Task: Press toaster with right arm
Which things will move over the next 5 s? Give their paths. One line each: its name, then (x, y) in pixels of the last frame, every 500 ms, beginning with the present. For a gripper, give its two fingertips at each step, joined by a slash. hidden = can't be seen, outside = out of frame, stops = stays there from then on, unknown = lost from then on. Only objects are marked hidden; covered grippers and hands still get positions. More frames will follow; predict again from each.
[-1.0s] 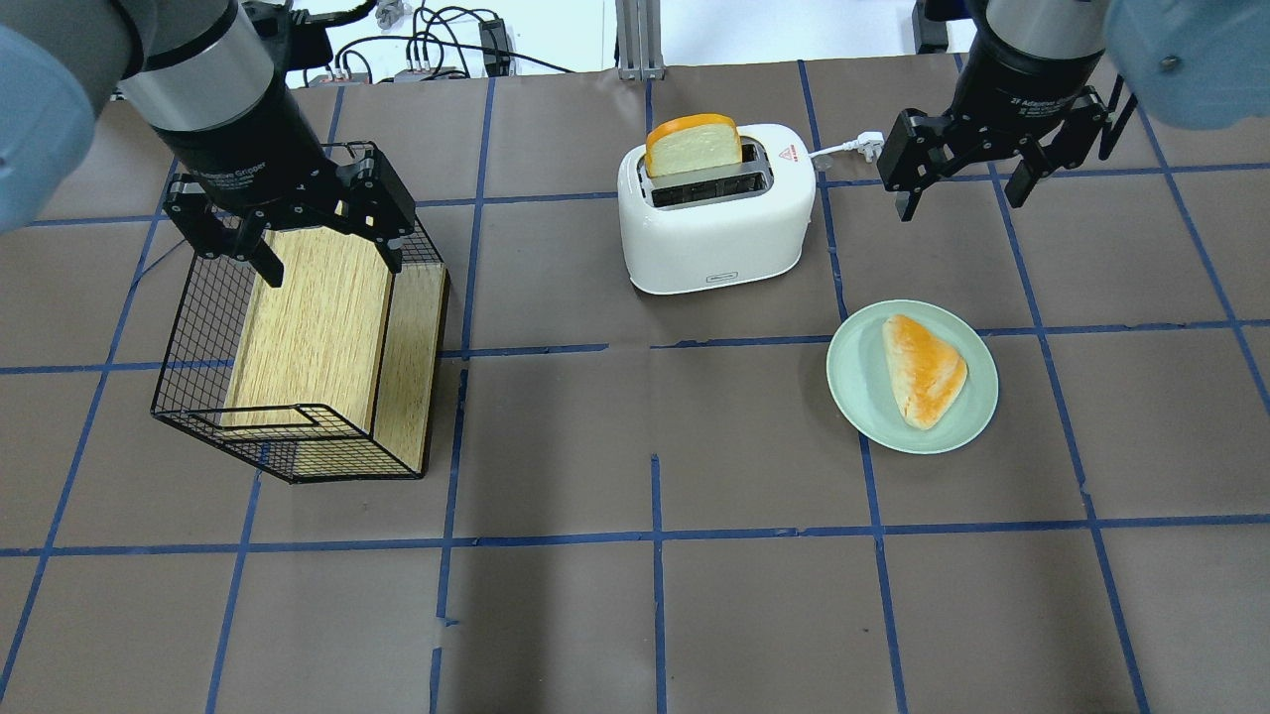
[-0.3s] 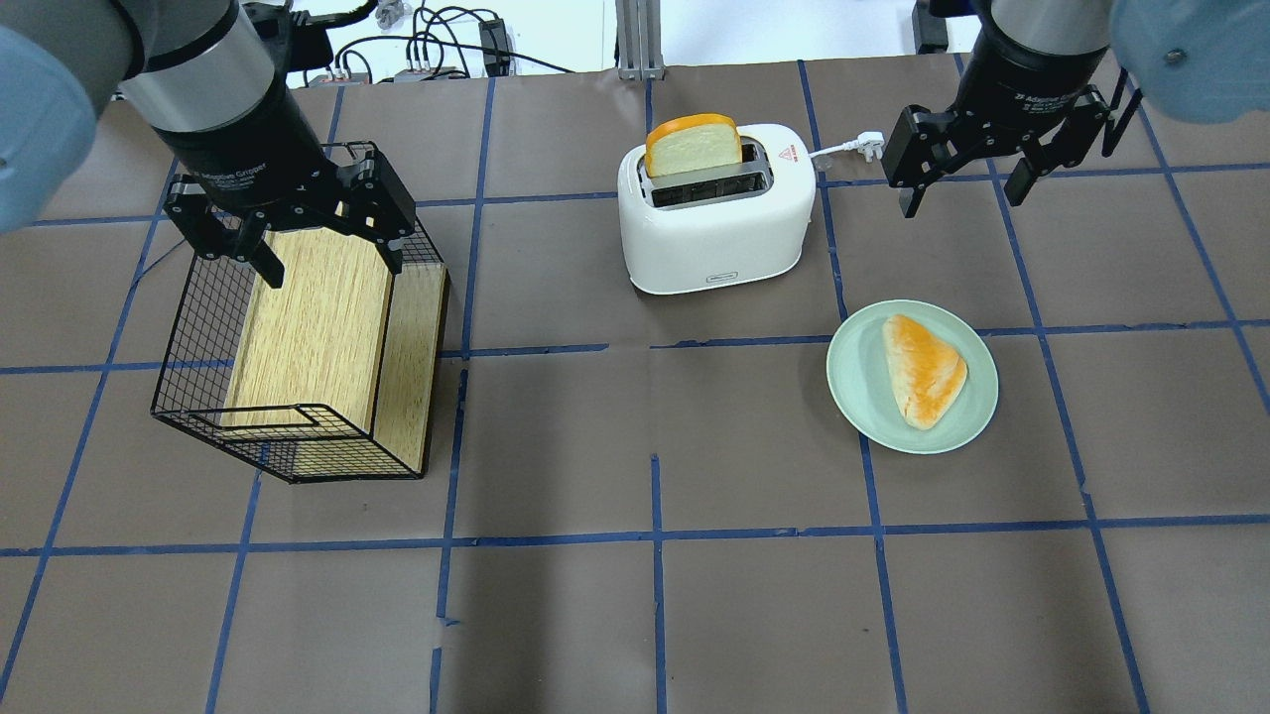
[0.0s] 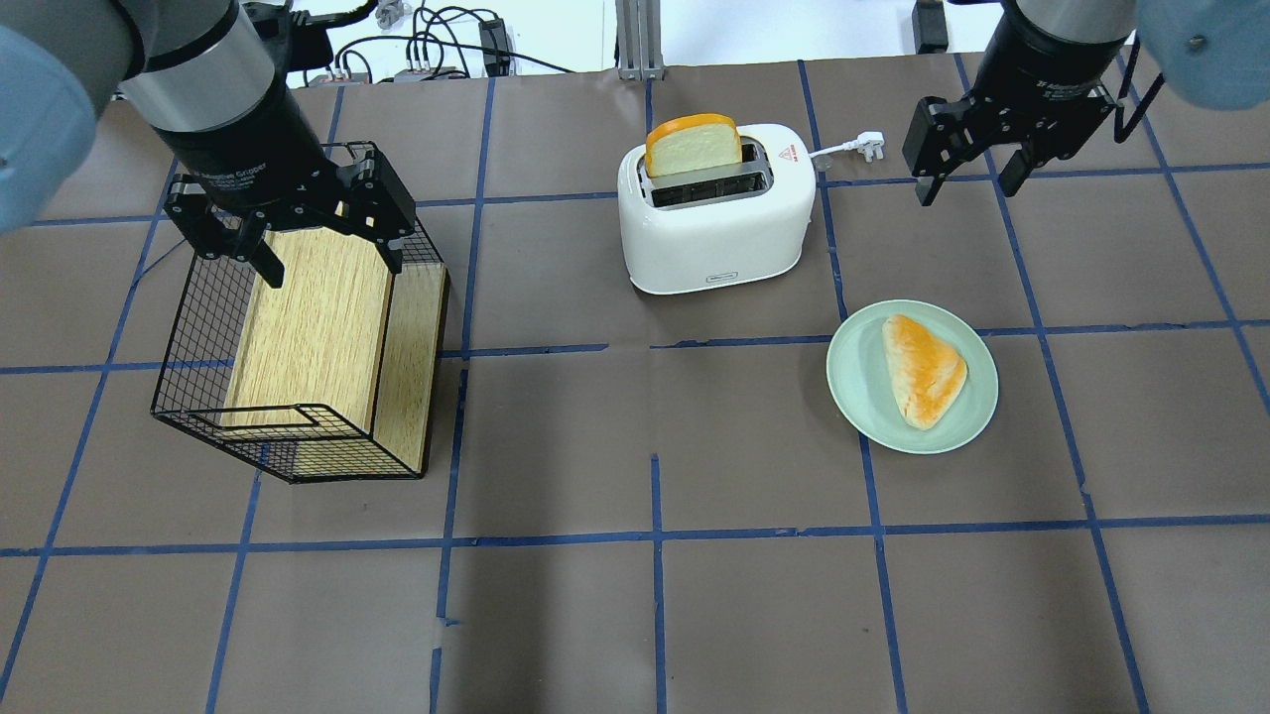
right gripper: (925, 202)/(1008, 194) (949, 164)/(961, 168) (904, 134)/(913, 138) (860, 144)/(868, 148) (837, 152)/(844, 156) (827, 151)/(833, 155) (818, 152)/(824, 156) (819, 162)/(825, 166) (821, 173)/(827, 177) (822, 182)/(828, 186) (823, 183)/(829, 187)

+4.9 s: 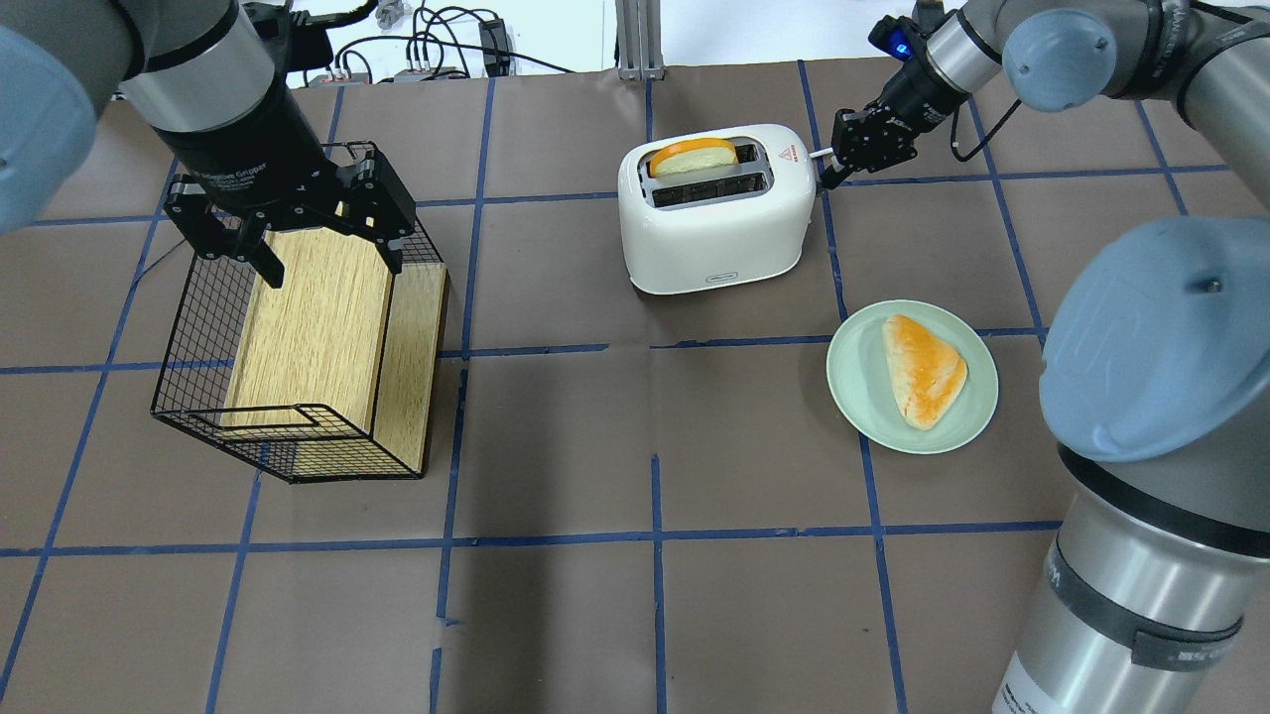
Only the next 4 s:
right gripper: (823, 182)/(829, 186) (825, 184)/(831, 188) (834, 166)/(842, 169) (864, 146)/(909, 136) (893, 127)/(975, 102) (906, 140)/(1007, 107) (916, 212)/(1020, 176) (930, 262)/(1037, 223) (931, 258)/(1038, 220)

